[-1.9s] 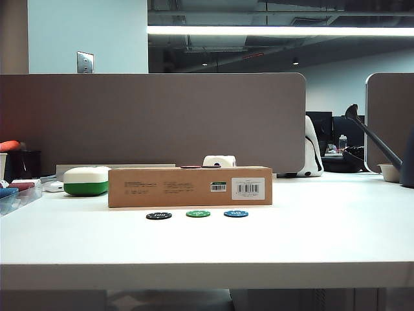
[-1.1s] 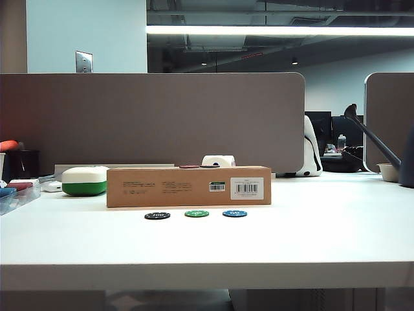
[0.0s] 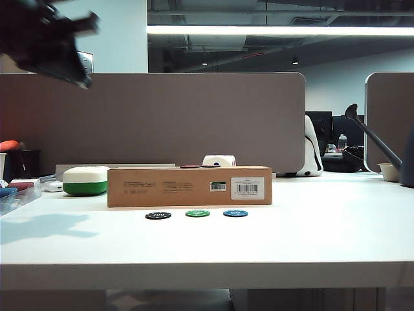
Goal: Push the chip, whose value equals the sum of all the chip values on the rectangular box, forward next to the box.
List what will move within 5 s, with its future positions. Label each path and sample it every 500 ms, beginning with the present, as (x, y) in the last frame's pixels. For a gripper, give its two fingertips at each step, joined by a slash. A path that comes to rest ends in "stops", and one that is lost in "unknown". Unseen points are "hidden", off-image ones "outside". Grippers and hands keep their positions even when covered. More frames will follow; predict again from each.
robot's left gripper: (87, 83)/(87, 83) (136, 101)/(136, 101) (143, 108)/(143, 108) (139, 101)/(139, 101) (148, 108)/(148, 108) (149, 115)/(149, 115) stops
robot's right gripper: outside outside (363, 29)/(363, 29) (206, 164)/(206, 164) (189, 187)/(189, 187) (189, 215)/(189, 215) (196, 212)/(196, 212) (190, 212)/(190, 212) (202, 209)/(202, 209) (197, 209)/(198, 209) (196, 208)/(196, 208)

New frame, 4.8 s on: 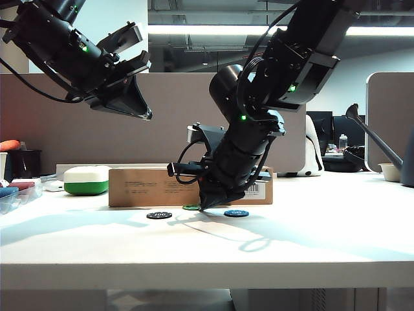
robot's left gripper: (149, 115)/(149, 115) (149, 115)/(149, 115) (149, 115)/(149, 115) (148, 110)/(148, 110) (129, 77)/(129, 77) (59, 53)/(59, 53) outside outside outside outside outside
robot's right gripper: (197, 208)/(197, 208) (199, 207)/(199, 207) (209, 162)/(209, 162) (235, 141)/(235, 141) (270, 137)/(270, 137) (296, 84)/(296, 84) (299, 83)/(299, 83) stops

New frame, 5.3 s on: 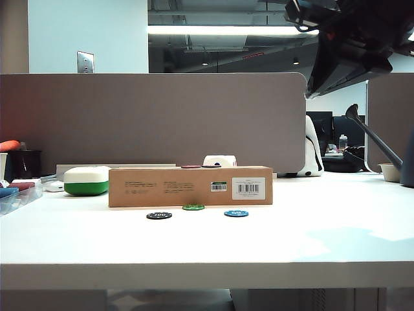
robot's right gripper: (308, 91)/(308, 91) (316, 129)/(316, 129) (318, 138)/(318, 138) (323, 119)/(323, 119) (390, 44)/(390, 44) outside outside outside outside outside outside

